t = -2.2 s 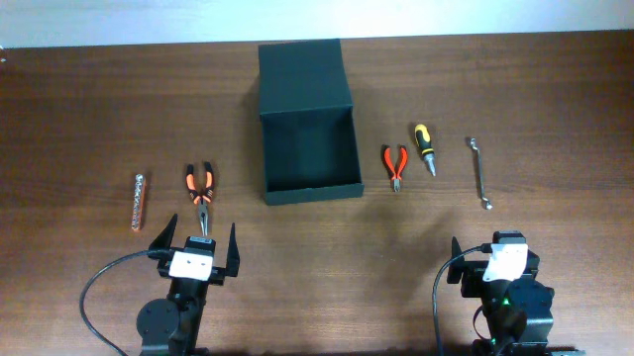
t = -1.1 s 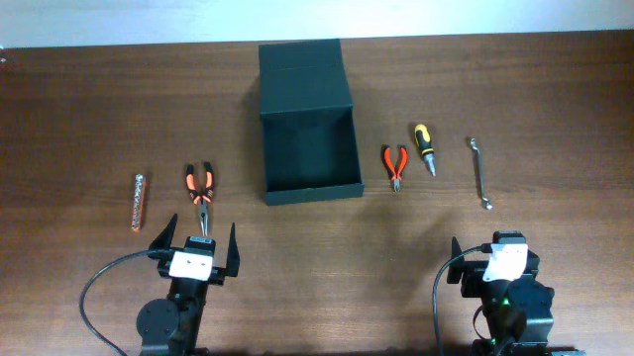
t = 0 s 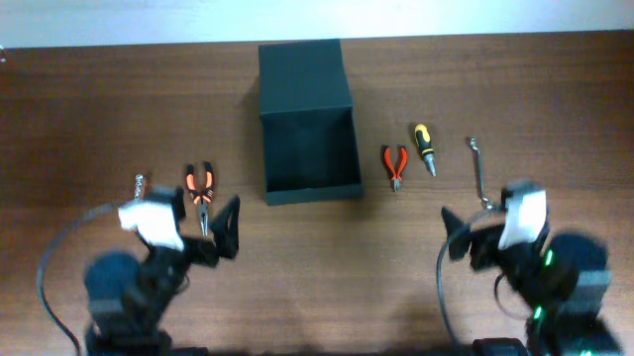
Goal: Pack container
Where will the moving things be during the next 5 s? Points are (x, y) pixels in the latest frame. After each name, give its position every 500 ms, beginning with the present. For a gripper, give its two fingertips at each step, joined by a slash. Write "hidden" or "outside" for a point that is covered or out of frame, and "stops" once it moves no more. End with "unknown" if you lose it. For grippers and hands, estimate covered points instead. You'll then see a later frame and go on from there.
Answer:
robot's left gripper: (184, 186)/(238, 193) (177, 130)/(229, 127) (169, 134)/(221, 130) (164, 138)/(217, 134) (164, 144)/(217, 138) (165, 146)/(217, 141) (165, 148)/(218, 142) (166, 157)/(219, 152) stops
robot's right gripper: (447, 207)/(501, 194) (449, 143)/(503, 136) (453, 145)/(501, 144) (465, 167)/(505, 170) (471, 164)/(507, 170) (464, 164)/(493, 165) (463, 177)/(488, 178) (471, 176)/(484, 177) (476, 175)/(488, 176) (473, 176)/(487, 177) (476, 177)/(482, 177)

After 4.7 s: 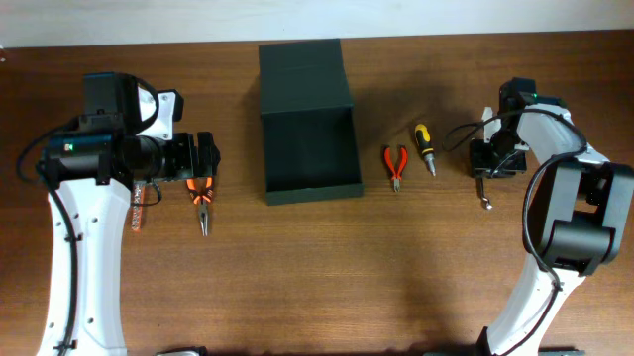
silver wrench: (479, 173) (479, 173) (478, 173) (479, 161) (457, 115) (332, 133) (315, 123) (309, 133) (308, 135) stops
robot's right gripper: (474, 176)/(485, 177) (476, 177)/(480, 177) (475, 177)/(475, 177) (477, 163)/(477, 163) (448, 119)/(449, 119) (334, 134)/(335, 134) (315, 121)/(315, 120) (309, 131)/(309, 131) (307, 132)/(307, 132) (306, 141)/(308, 121) (305, 126)/(325, 96)

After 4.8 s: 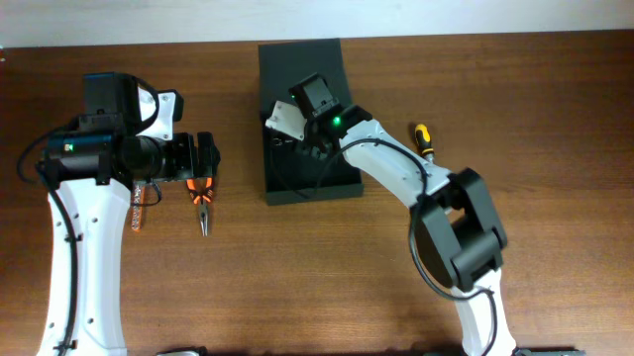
yellow and black screwdriver: (425, 148) (425, 148) (425, 148) (425, 148) (425, 148) (425, 148) (426, 148) (401, 131) (346, 100) (300, 134) (302, 145)
robot's right gripper: (302, 141)/(310, 119) (384, 57)/(430, 39) (425, 110)/(458, 108) (415, 151)/(440, 149) (418, 154)/(438, 151) (423, 156)/(432, 155) (425, 156)/(430, 155) (428, 125)/(433, 124) (338, 116)/(342, 113) (305, 146)/(307, 142) (307, 159)/(307, 154)

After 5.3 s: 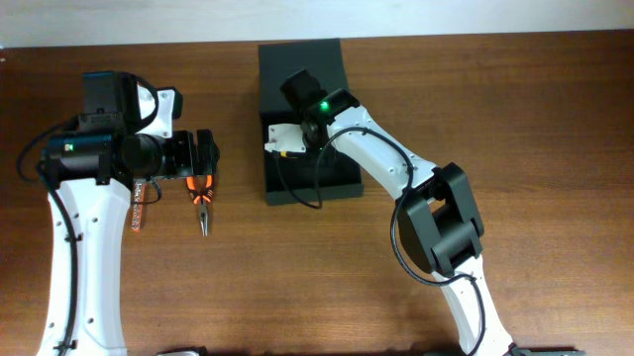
robot's right gripper: (310, 154)/(310, 147) (316, 152)/(317, 133) (319, 116)/(337, 88) (401, 104)/(425, 98) (396, 160)/(416, 161) (389, 178)/(407, 179) (392, 178)/(407, 179) (394, 176)/(409, 176) (398, 175)/(407, 174) (402, 176)/(405, 175) (403, 174)/(406, 173)

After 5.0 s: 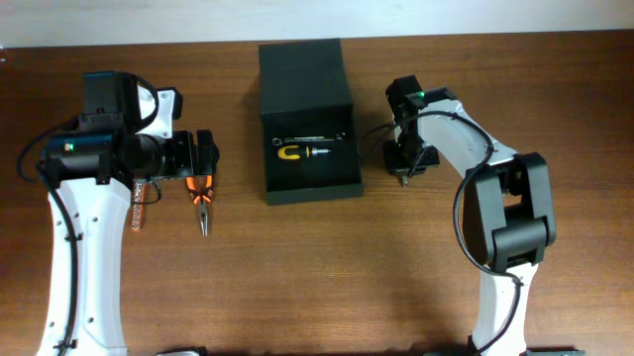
small red pliers: (402, 163) (387, 132) (344, 93) (300, 150) (315, 164) (321, 171) stops
robot's left gripper: (166, 158)/(218, 152) (166, 158)/(218, 152) (165, 157)/(218, 152) (165, 158)/(218, 152) (166, 159)/(218, 153) (166, 160)/(218, 154) (166, 160)/(218, 154) (166, 160)/(218, 154) (164, 161)/(217, 155) (174, 187)/(216, 181) (188, 206)/(217, 198)
robot's right gripper: (403, 173)/(406, 173) (407, 142)/(409, 142) (341, 101)/(343, 99) (311, 152)/(312, 150) (322, 176)/(322, 174) (340, 167)/(340, 165) (330, 173)/(330, 172) (331, 175)/(333, 160) (318, 109)/(340, 76) (442, 66)/(484, 63) (473, 63)/(514, 66)

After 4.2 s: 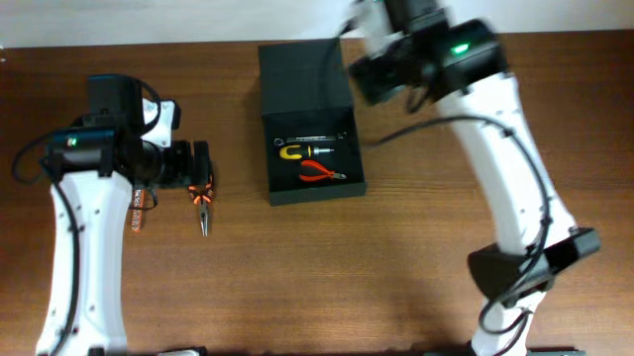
orange and black long-nose pliers: (201, 198) (201, 198) (201, 198) (201, 198) (201, 198) (201, 198) (201, 197) (202, 193) (204, 185) (206, 178) (206, 177)
robot's left gripper: (157, 173)/(211, 168) (180, 190)/(218, 183) (185, 209)/(215, 199) (181, 205)/(211, 197) (183, 204)/(212, 199) (184, 200)/(211, 196) (188, 197)/(207, 194) (188, 198)/(207, 195) (188, 188)/(207, 185) (196, 169)/(196, 169) (186, 185)/(210, 183)
robot's right gripper: (365, 78)/(403, 53) (470, 64)/(512, 66) (473, 63)/(514, 66) (476, 62)/(518, 65) (479, 62)/(522, 65) (486, 62)/(529, 66) stops

